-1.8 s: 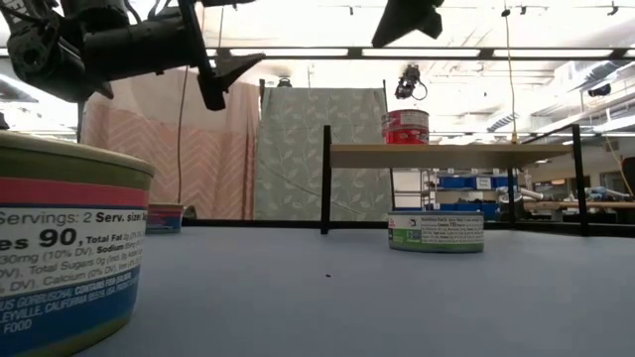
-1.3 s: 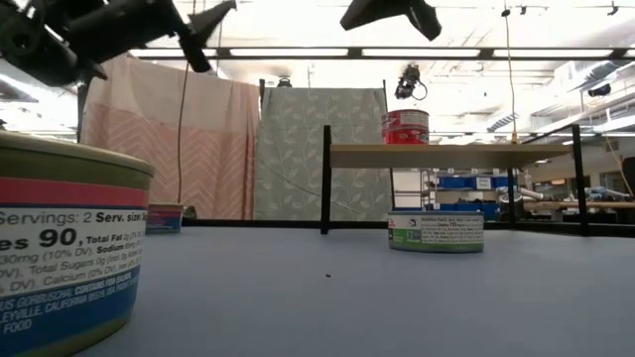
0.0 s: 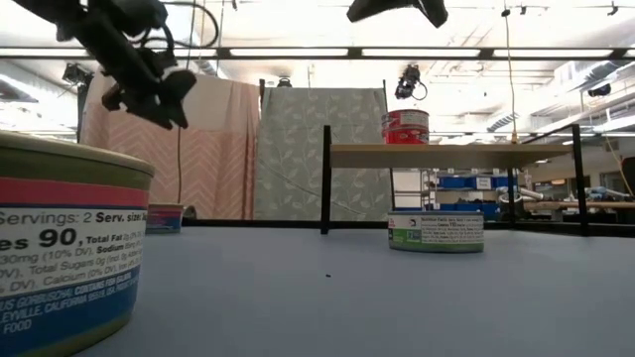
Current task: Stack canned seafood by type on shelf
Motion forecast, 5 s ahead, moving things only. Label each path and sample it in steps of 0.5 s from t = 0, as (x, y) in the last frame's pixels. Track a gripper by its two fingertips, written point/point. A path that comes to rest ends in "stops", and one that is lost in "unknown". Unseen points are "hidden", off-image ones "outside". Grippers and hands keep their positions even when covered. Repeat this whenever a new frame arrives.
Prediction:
robot's left gripper: (172, 129)/(187, 128) (170, 153)/(186, 152) (166, 182)/(183, 182) (184, 188)/(201, 181) (166, 197)/(184, 192) (166, 199)/(184, 194) (167, 201)/(186, 196) (159, 212)/(173, 212) (162, 198)/(171, 200) (150, 204)/(150, 204) (144, 220)/(144, 220)
robot's right gripper: (351, 18)/(351, 18) outside outside outside outside outside outside outside outside outside outside

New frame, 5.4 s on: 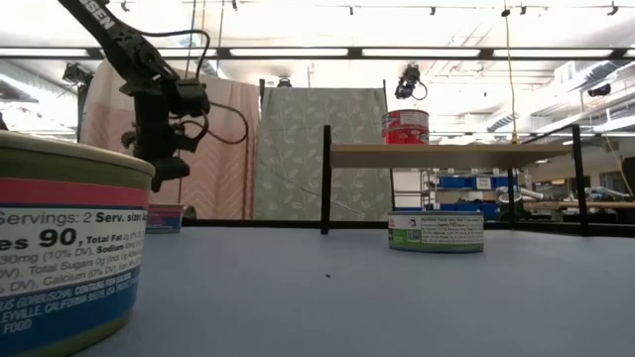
robot's left gripper: (156, 193)/(156, 193) (155, 204)/(155, 204) (168, 212)/(168, 212) (203, 175)/(203, 174) (180, 15)/(180, 15) (107, 68)/(107, 68) (164, 134)/(164, 134) (178, 166)/(178, 166) (178, 184)/(179, 184) (176, 201)/(176, 201) (175, 210)/(175, 210)

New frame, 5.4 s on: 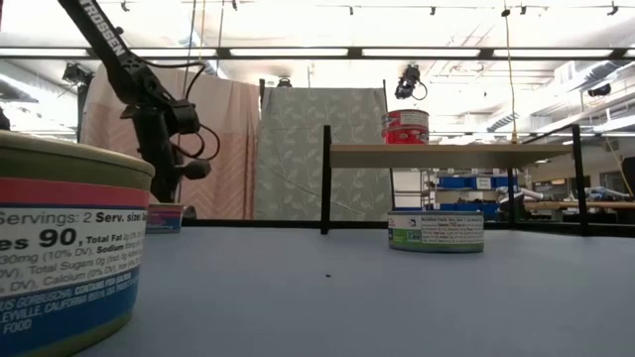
green-labelled tuna can: hidden hidden (169, 220) (179, 220) (192, 219) (212, 219) (223, 221) stops
robot's left gripper: (171, 215)/(171, 215) (168, 216)/(168, 216) (172, 215)/(172, 215) (197, 212)/(197, 212) (209, 220)/(209, 220) (236, 215)/(236, 215) (242, 205)/(242, 205) (225, 184)/(225, 184) (220, 191)/(220, 191) (217, 211)/(217, 211) (220, 212)/(220, 212)

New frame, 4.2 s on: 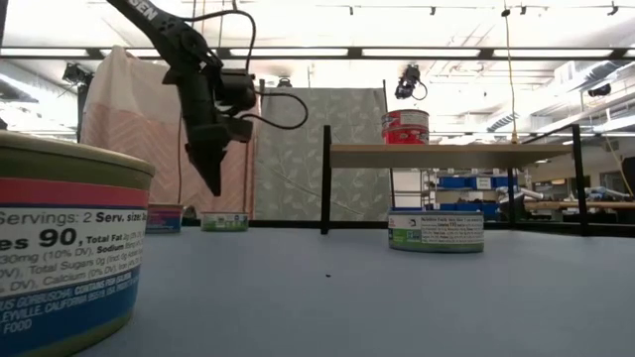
green-labelled tuna can: (224, 221) (224, 221) (224, 221) (224, 221) (224, 220) (224, 214) (231, 207) stops
robot's left gripper: (218, 198)/(218, 198) (221, 210)/(221, 210) (218, 217)/(218, 217) (226, 207)/(226, 207) (221, 208)/(221, 208) (205, 224)/(205, 224) (214, 220)/(214, 220) (197, 202)/(196, 199) (224, 124)/(218, 105) (267, 60)/(263, 50) (232, 115)/(211, 120)

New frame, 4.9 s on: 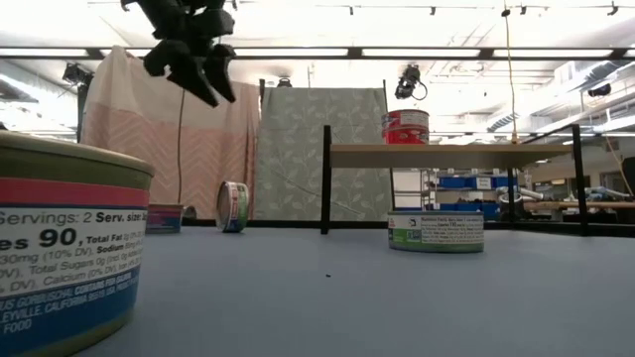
green-labelled tuna can: (232, 207) (232, 207) (232, 207) (232, 207) (231, 207) (228, 207) (225, 206) (225, 206) (292, 153) (284, 132) (310, 96)
robot's left gripper: (235, 103)/(218, 108) (233, 141)/(207, 148) (244, 170)/(215, 176) (244, 177)/(214, 183) (247, 193)/(217, 199) (242, 204)/(215, 208) (235, 205)/(219, 208) (234, 204)/(220, 207) (296, 148)/(292, 152) (286, 130)/(286, 131) (298, 100)/(304, 96)

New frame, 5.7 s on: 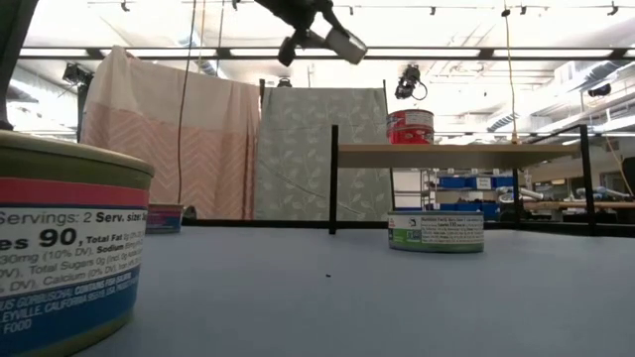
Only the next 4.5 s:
green-labelled tuna can: (346, 45) (300, 5) (252, 13) (296, 32) (338, 64) (350, 89) (348, 95) (346, 101) (362, 112) (385, 110)
red seafood can: (411, 120) (411, 120) (411, 120) (411, 120) (411, 120) (411, 120) (411, 120) (411, 120) (411, 120) (433, 121)
red seafood can: (411, 137) (411, 137) (411, 137) (411, 137) (411, 137) (411, 137) (411, 137) (411, 137) (411, 137) (434, 138)
robot's left gripper: (339, 49)/(347, 37) (283, 0)/outside (243, 29)/(253, 17) (292, 42)/(295, 24) (341, 67)/(343, 50) (344, 95)/(349, 80) (340, 104)/(346, 89) (340, 107)/(346, 93) (355, 116)/(363, 99) (375, 111)/(386, 94)

